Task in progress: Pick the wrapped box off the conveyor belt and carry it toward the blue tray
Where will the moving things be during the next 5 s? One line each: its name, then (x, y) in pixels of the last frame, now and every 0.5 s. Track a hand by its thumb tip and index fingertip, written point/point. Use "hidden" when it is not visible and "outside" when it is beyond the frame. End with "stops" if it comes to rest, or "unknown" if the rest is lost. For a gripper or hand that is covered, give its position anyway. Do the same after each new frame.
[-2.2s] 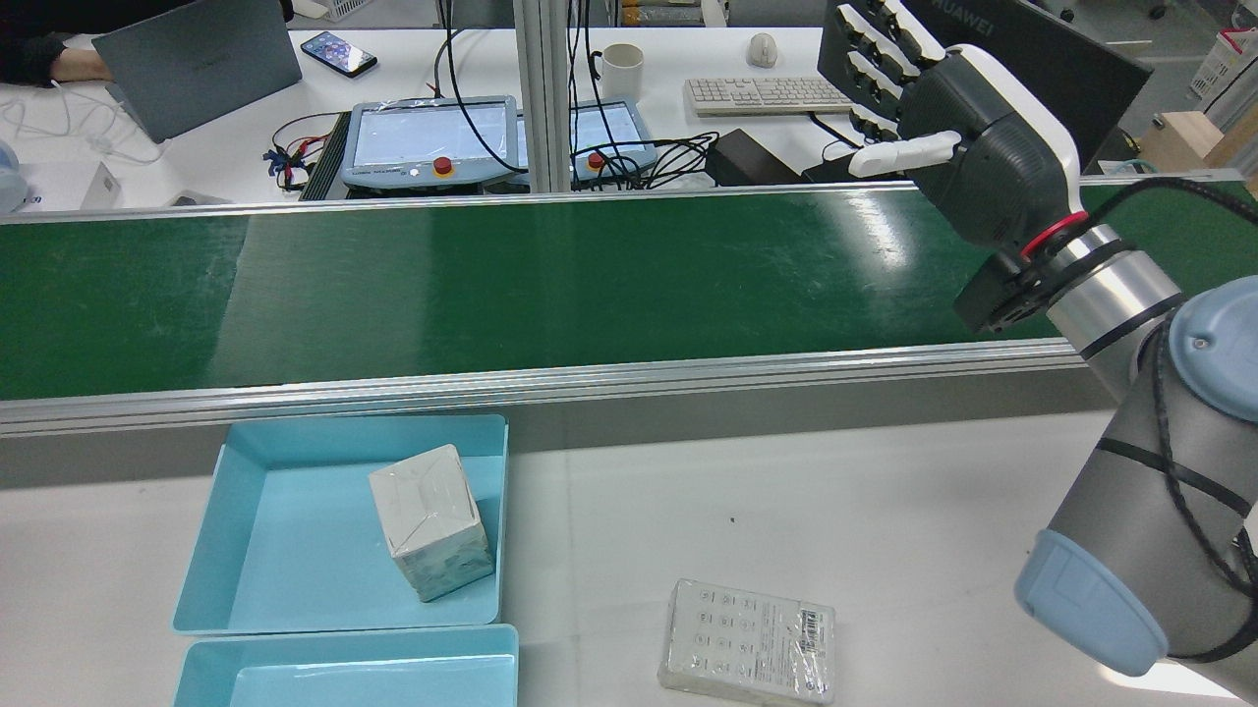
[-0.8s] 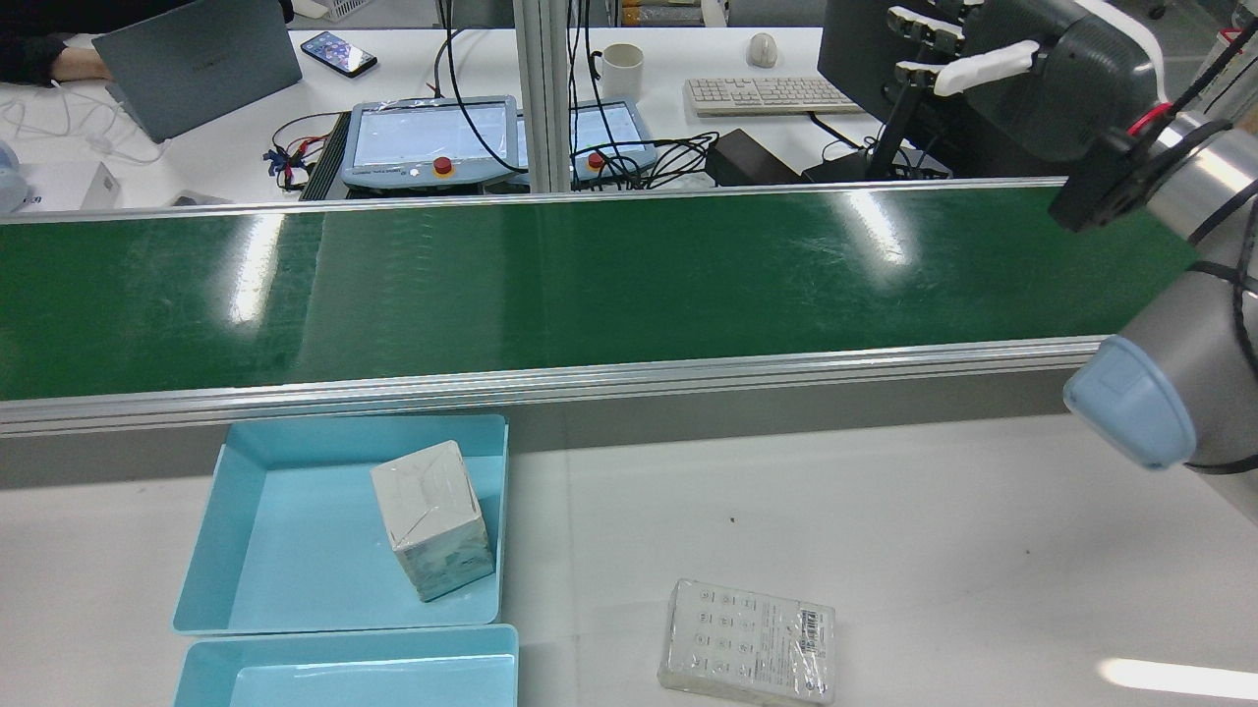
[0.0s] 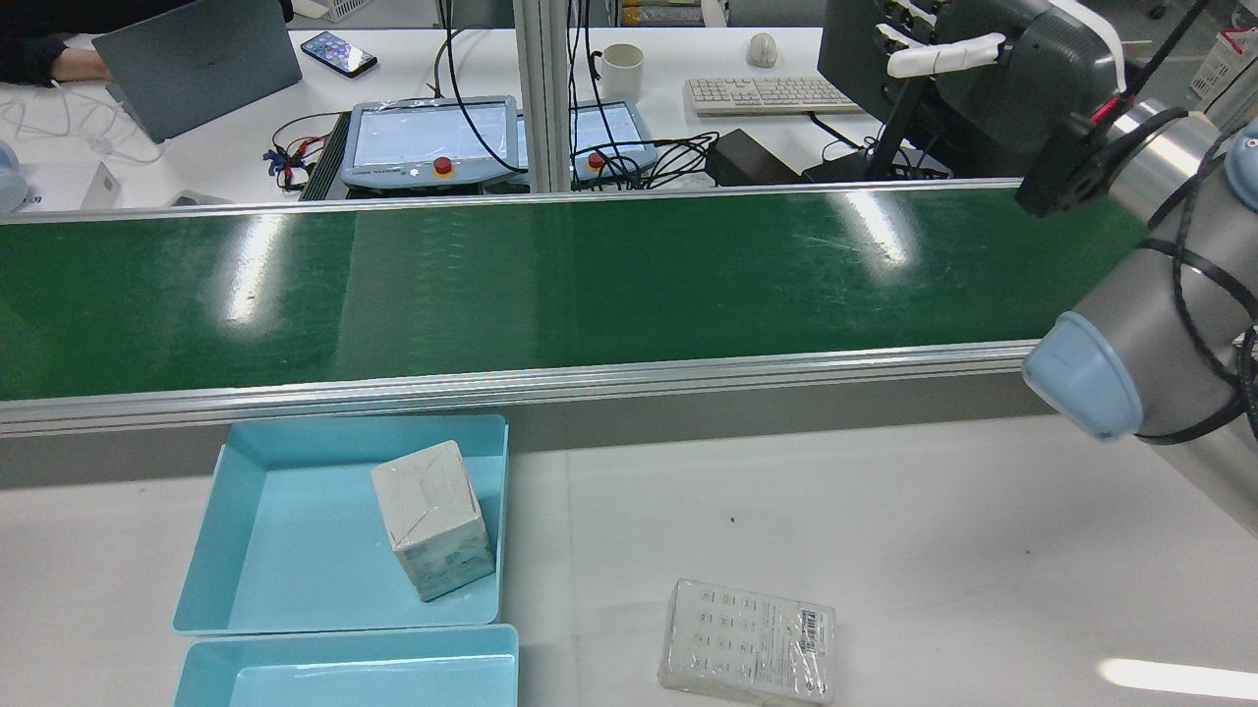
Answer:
plastic-wrapped white box: hidden (0, 269) (2, 264) (4, 259) (16, 250) (31, 243) (55, 241) (81, 239) (115, 238) (139, 237) (174, 234)
five-fingered robot hand: (889, 67)/(884, 0) (881, 75)/(879, 0) (889, 78)/(884, 0) (896, 81)/(888, 0) (885, 87)/(875, 0) (872, 94)/(860, 0) (849, 100)/(837, 0) (827, 112)/(815, 5) (810, 147)/(797, 26) (803, 158)/(788, 30) (806, 153)/(784, 24)

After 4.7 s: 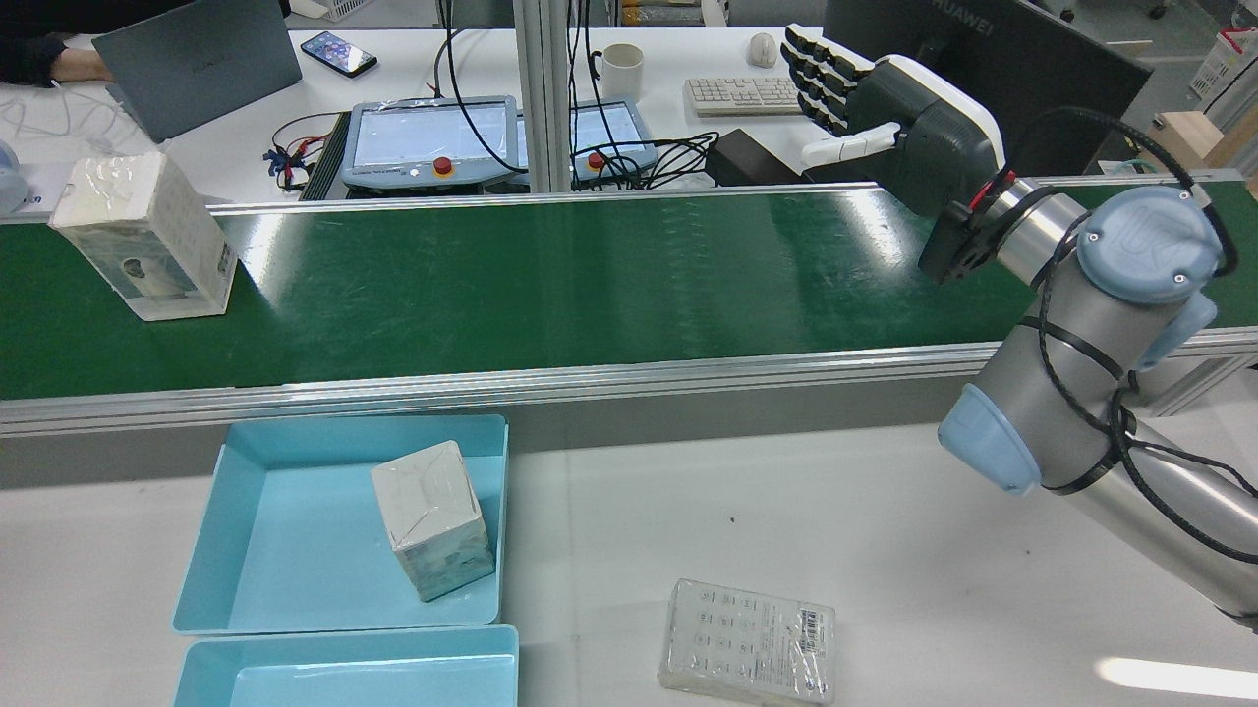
plastic-wrapped white box: (147, 236) (189, 234) (217, 232) (247, 231) (278, 230) (311, 229) (344, 228) (376, 227) (408, 225) (440, 224) (470, 223)
five-fingered robot hand: (802, 157)/(786, 28) (808, 151)/(782, 22) (804, 156)/(780, 29) (800, 159)/(777, 36) (797, 157)/(773, 42) (796, 157)/(772, 42) (796, 157)/(771, 41) (787, 165)/(762, 52) (777, 174)/(751, 64) (766, 184)/(740, 78) (745, 207)/(725, 98)

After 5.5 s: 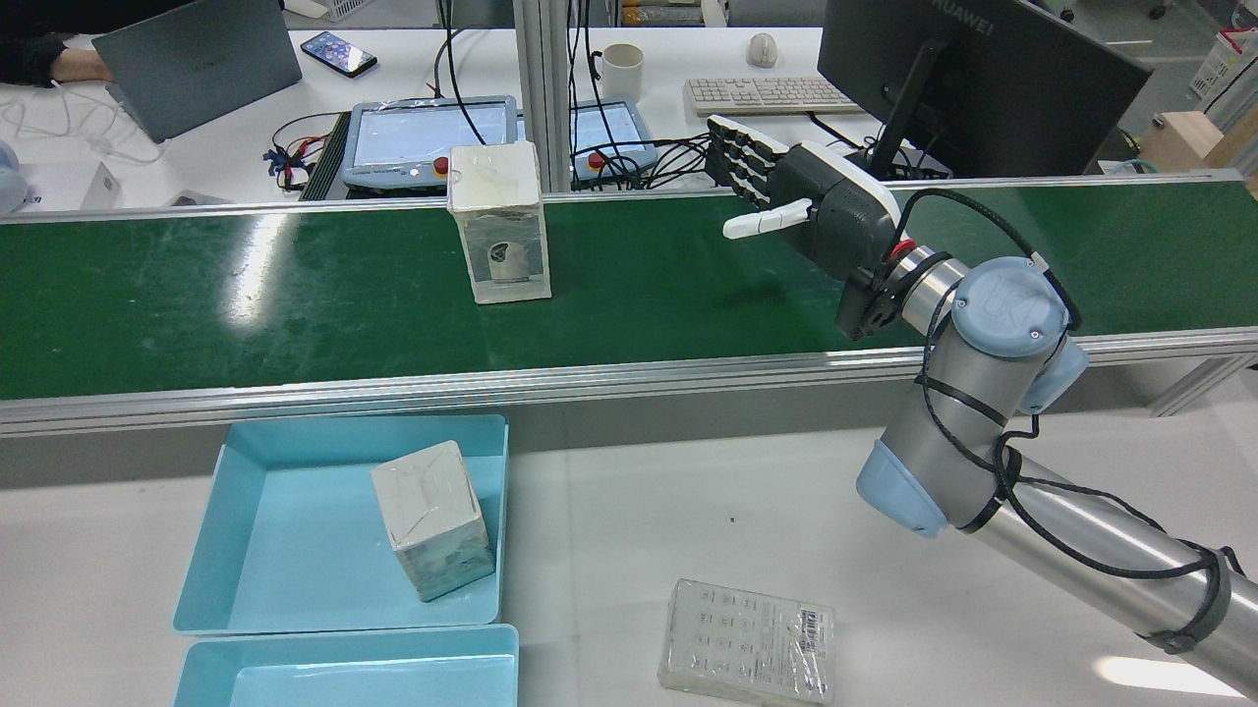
plastic-wrapped white box: (499, 222) (531, 221) (562, 219) (594, 218) (616, 217) (639, 216) (675, 216) (695, 214) (697, 220) (680, 217) (576, 280)
five-fingered robot hand: (725, 230)/(710, 118) (722, 230)/(706, 119) (719, 231)/(703, 120) (715, 232)/(700, 122) (706, 237)/(692, 127) (697, 243)/(683, 133) (686, 237)/(679, 134) (681, 231)/(681, 138) (687, 206)/(682, 141) (678, 169)/(666, 128) (576, 213)/(569, 174)

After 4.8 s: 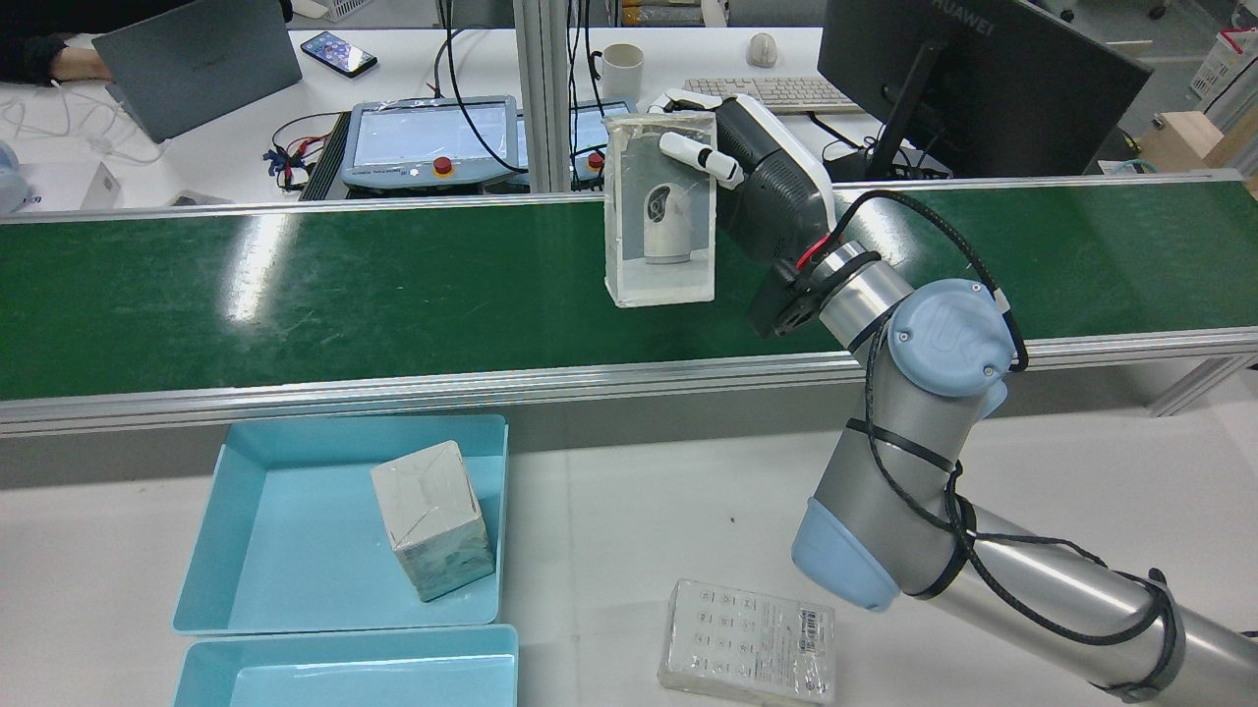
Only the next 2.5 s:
plastic-wrapped white box: (660, 208) (524, 329) (453, 422) (395, 521) (377, 554) (368, 566)
five-fingered robot hand: (660, 141)/(647, 112) (521, 265)/(521, 219) (432, 398)/(437, 312) (353, 560)/(363, 413) (341, 625)/(378, 396) (338, 656)/(395, 338)
human hand: (128, 65)/(145, 77) (128, 65)/(145, 77) (128, 66)/(144, 79) (125, 75)/(135, 90) (122, 85)/(126, 100) (122, 86)/(126, 100)

